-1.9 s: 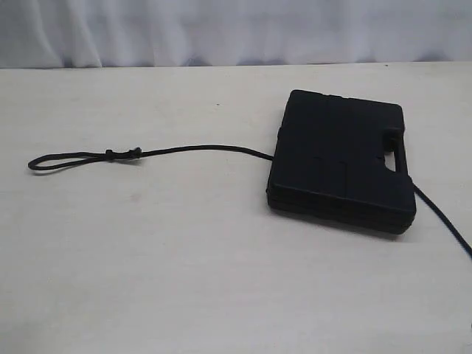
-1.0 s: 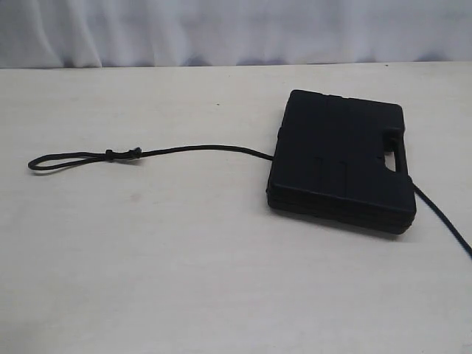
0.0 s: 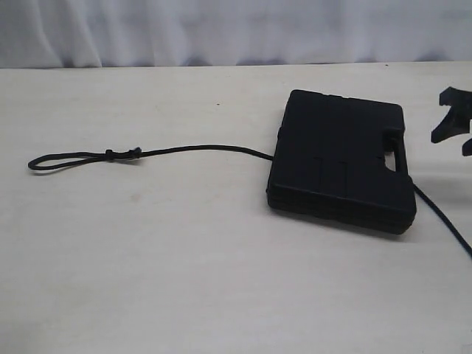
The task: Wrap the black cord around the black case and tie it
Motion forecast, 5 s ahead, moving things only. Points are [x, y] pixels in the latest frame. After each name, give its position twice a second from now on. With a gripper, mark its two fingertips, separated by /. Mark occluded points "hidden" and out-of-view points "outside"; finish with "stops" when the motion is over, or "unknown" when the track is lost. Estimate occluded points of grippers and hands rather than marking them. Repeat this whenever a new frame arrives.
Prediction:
black plastic case: [341, 161] [344, 161] [347, 162] [349, 157] [351, 148] [352, 139] [338, 140] [330, 142] [342, 144] [352, 147] [356, 149]
black cord with loop: [229, 148] [229, 149] [230, 151] [234, 154] [240, 159] [246, 164] [244, 168] stops
robot's right gripper: [430, 140]/[461, 154] [391, 150]/[415, 164] [383, 157]/[394, 166] [381, 140]/[389, 147] [385, 100]/[392, 109] [353, 68]/[363, 74] [315, 77]/[328, 77] [306, 73]/[321, 72] [328, 72]/[345, 72] [344, 78]/[361, 79] [353, 82]/[370, 81]

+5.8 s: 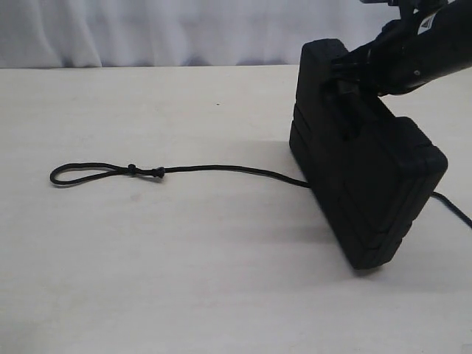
black cord with loop: [243, 170] [243, 170] [243, 170] [243, 170] [243, 170] [243, 170] [243, 170] [246, 167] [267, 157] [303, 169] [306, 192]
robot's left gripper: outside outside outside outside [15, 75]/[15, 75] [36, 151]/[57, 155] [48, 168]/[73, 172] [58, 175]/[67, 177] [108, 135]/[109, 135] [218, 104]/[219, 103] [240, 148]/[256, 163]

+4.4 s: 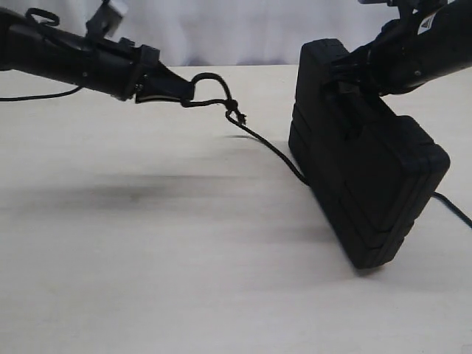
black cord with loop: [302, 164] [306, 192] [304, 192] [304, 192] [304, 192] [307, 191] [312, 188] [329, 160] [349, 156] [364, 154] [372, 155]
robot's left gripper: [196, 96]/[197, 95] [251, 158]/[264, 172] [167, 116]/[175, 145] [189, 144]/[164, 168] [215, 168]/[188, 187] [215, 184]/[202, 193] [217, 195]/[216, 196] [244, 114]/[244, 116] [281, 114]/[282, 115] [304, 107]/[305, 108] [313, 101]/[314, 103]

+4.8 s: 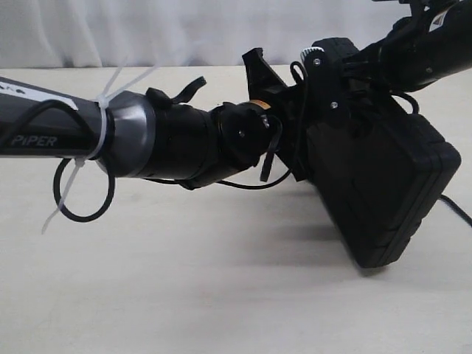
black plastic case: [375, 153] [369, 154] [366, 155] [381, 150] [389, 154] [389, 155] [389, 155] [389, 155] [389, 155] [389, 155] [387, 135]
black cord with loop: [369, 153] [378, 157] [383, 159] [386, 154] [387, 147] [387, 146] stops
robot's left gripper: [311, 103]/[312, 104] [348, 113]/[348, 115] [349, 107]/[353, 118] [332, 86]/[353, 131] [318, 86]/[340, 129] [253, 97]/[282, 125] [267, 103]/[293, 130] [266, 103]/[292, 130] [264, 102]/[290, 129] stops
robot's right gripper: [346, 85]/[363, 83] [339, 86]/[356, 85] [338, 86]/[355, 85] [329, 72]/[365, 70] [457, 63]/outside outside [425, 80]/[451, 85] [416, 112]/[443, 110] [410, 117]/[427, 115] [423, 125]/[442, 116] [420, 140]/[428, 135]

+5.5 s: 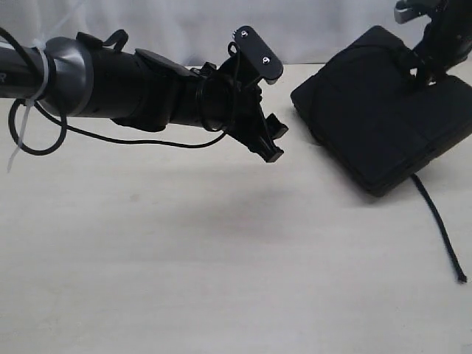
black plastic case: [385, 112] [328, 98] [317, 97] [302, 133] [269, 149] [265, 152] [292, 147] [318, 142] [289, 164] [236, 190] [220, 225]
black cord with loop: [383, 140] [339, 136] [328, 134] [310, 148] [282, 159] [280, 161] [294, 158] [308, 156] [293, 168] [269, 173] [269, 174]
robot's left gripper: [263, 101]/[287, 130] [224, 80]/[251, 108] [160, 75]/[160, 75] [143, 85]/[143, 85] [190, 119]/[190, 119] [209, 122]/[209, 122] [202, 118]/[202, 118] [195, 100]/[208, 109] [131, 54]/[149, 60] [62, 11]/[85, 16] [57, 13]/[80, 19]
robot's right gripper: [419, 83]/[428, 79] [333, 51]/[346, 45] [323, 43]/[335, 30] [305, 71]/[315, 59] [273, 80]/[283, 67] [266, 83]/[276, 70] [292, 57]/[300, 43] [373, 56]/[384, 43] [296, 85]/[302, 72] [226, 124]/[231, 108] [196, 225]/[209, 182]

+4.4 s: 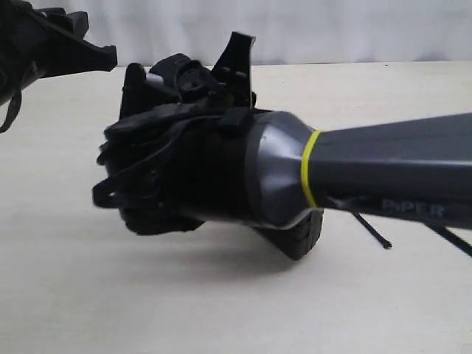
black plastic case: [240, 181] [220, 225] [221, 227] [223, 228] [225, 230] [225, 230] [225, 230] [224, 235] [232, 237] [237, 236] [237, 236]
black cord with loop: [269, 173] [269, 173] [270, 177] [271, 181] [271, 184] [274, 184] [278, 184] [280, 189] [282, 188] [283, 185] [281, 183]
robot's left gripper: [66, 13]/[89, 18] [57, 14]/[81, 19] [61, 20]/[84, 25] [106, 88]/[124, 97] [230, 139]/[242, 148] [246, 165]/[256, 175] [245, 169]/[254, 180] [229, 193]/[236, 205] [226, 149]/[231, 164] [251, 144]/[262, 164] [253, 164]/[258, 175]
robot's right gripper: [236, 112]/[241, 97] [199, 180]/[206, 152] [197, 239]/[221, 194] [310, 79]/[357, 63] [355, 175]/[389, 168] [345, 182]/[373, 172] [349, 190]/[359, 182] [390, 176]/[392, 174] [418, 172]/[421, 171] [407, 176]/[410, 175] [403, 175]/[405, 174]

